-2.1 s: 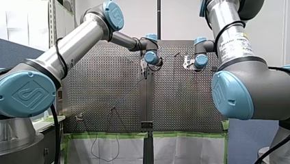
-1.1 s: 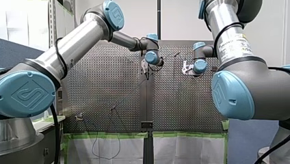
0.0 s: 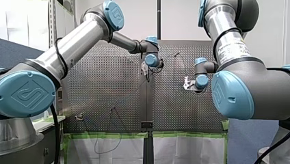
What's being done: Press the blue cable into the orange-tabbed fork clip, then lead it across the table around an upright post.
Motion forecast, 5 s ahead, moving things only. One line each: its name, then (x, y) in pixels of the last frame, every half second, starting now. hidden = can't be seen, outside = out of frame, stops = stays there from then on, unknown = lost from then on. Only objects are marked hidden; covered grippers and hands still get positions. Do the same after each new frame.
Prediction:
blue cable: (129, 98) (131, 97) (134, 95) (137, 94) (140, 92) (142, 91) stops
robot's left gripper: (161, 64) (161, 64) (161, 64) (160, 64) (160, 64) (160, 64) (159, 65) (155, 68) (159, 68) (161, 66) (162, 58)
robot's right gripper: (198, 89) (200, 95) (203, 104) (205, 113) (211, 118) (215, 121) (215, 124) stops

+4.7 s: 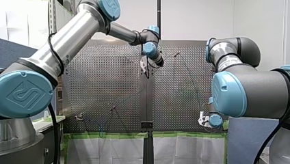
robot's left gripper: (161, 63) (165, 52) (172, 46) (172, 45) (169, 47) (167, 53) (165, 52) (156, 49) (150, 39) (147, 30) (143, 22)

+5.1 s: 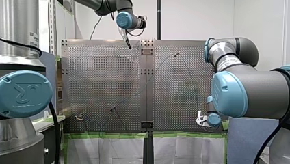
robot's left gripper: (143, 23) (143, 31) (142, 40) (141, 62) (135, 74) (131, 82) (126, 88) (126, 95) stops

